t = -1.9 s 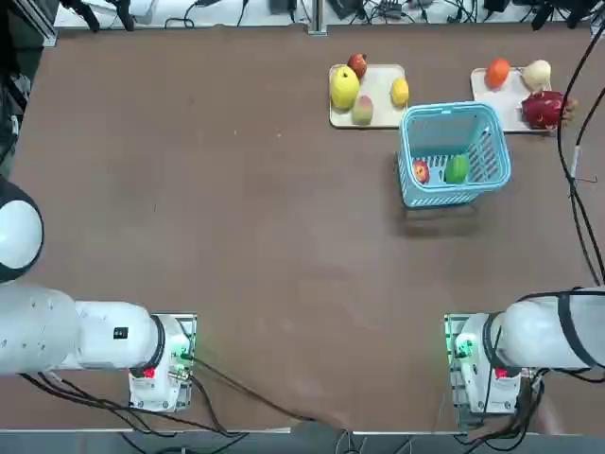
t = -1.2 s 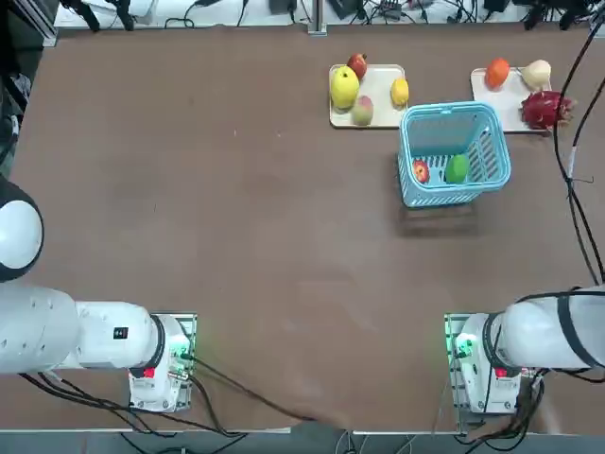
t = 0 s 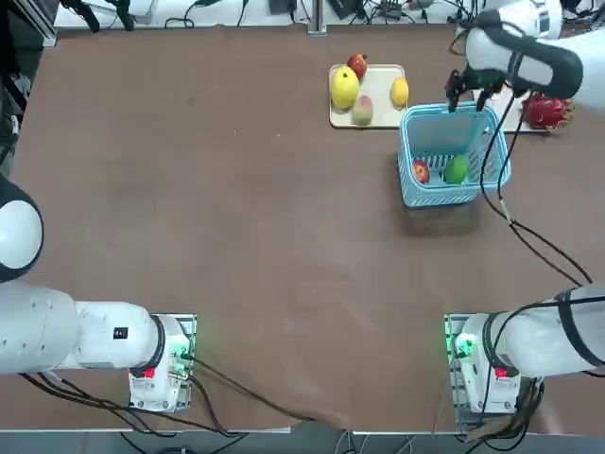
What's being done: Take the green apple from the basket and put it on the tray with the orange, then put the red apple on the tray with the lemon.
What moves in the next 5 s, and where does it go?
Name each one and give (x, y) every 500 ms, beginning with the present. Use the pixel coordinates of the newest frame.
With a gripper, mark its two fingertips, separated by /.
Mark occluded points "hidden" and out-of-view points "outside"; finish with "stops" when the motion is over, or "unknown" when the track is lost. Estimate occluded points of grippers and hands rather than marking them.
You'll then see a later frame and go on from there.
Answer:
right gripper: (452, 111)/(479, 110) (450, 127)/(477, 127) (448, 144)/(474, 144) (447, 157)/(472, 158) (450, 159)/(474, 160) (449, 162)/(473, 165) (445, 166)/(470, 170) (446, 168)/(469, 172) stops

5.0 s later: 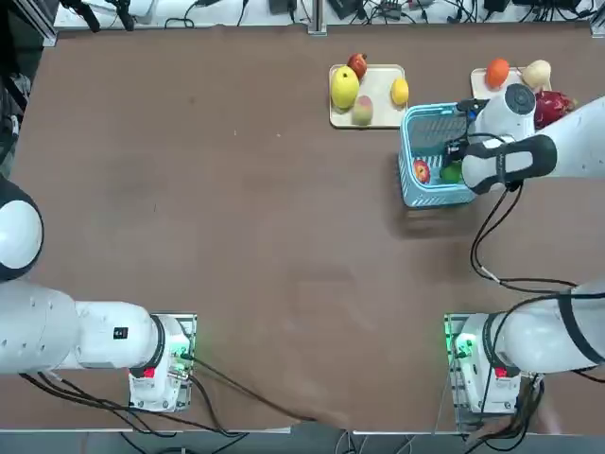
green apple: (453, 172) (470, 149) (494, 113) (522, 81) (519, 78) (510, 96) (503, 102) stops
right gripper: (444, 168)/(464, 171) (460, 145)/(482, 147) (483, 108)/(509, 107) (511, 76)/(537, 75) (510, 74)/(532, 72) (501, 93)/(522, 90) (494, 96)/(518, 94) (496, 84)/(521, 81) (494, 61)/(520, 61) (476, 66)/(503, 71) (446, 99)/(472, 105)

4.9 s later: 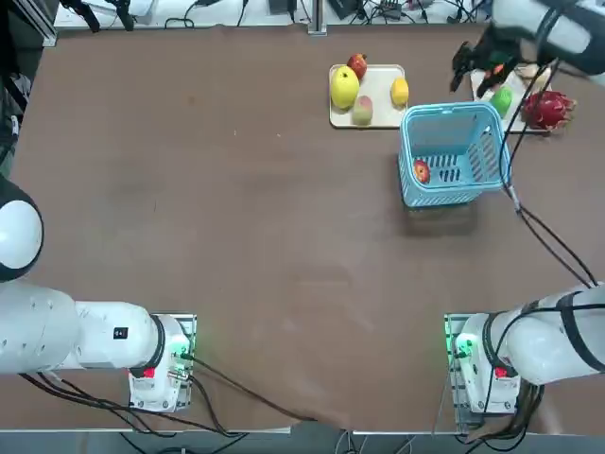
red apple: (421, 171) (421, 171) (421, 171) (421, 171) (421, 171) (421, 171) (421, 171) (421, 172) (421, 173) (428, 157) (443, 125)
right gripper: (453, 90)/(479, 96) (426, 126)/(451, 132) (416, 142)/(440, 149) (414, 152)/(436, 158) (414, 158)/(434, 165) (414, 161)/(434, 169) (413, 165)/(432, 172) (413, 166)/(431, 173) (414, 167)/(431, 174) (421, 151)/(439, 157) (434, 117)/(457, 123)

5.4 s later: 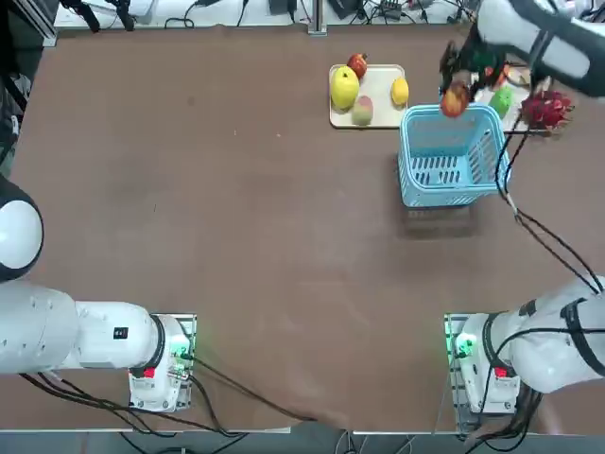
red apple: (455, 100) (430, 65) (406, 73) (393, 80) (386, 87) (385, 89) stops
right gripper: (443, 92)/(470, 97) (419, 59)/(443, 64) (396, 65)/(418, 73) (384, 71)/(403, 81) (377, 79)/(397, 87) (376, 79)/(398, 88) (377, 76)/(398, 86) (378, 73)/(398, 84) outside outside outside

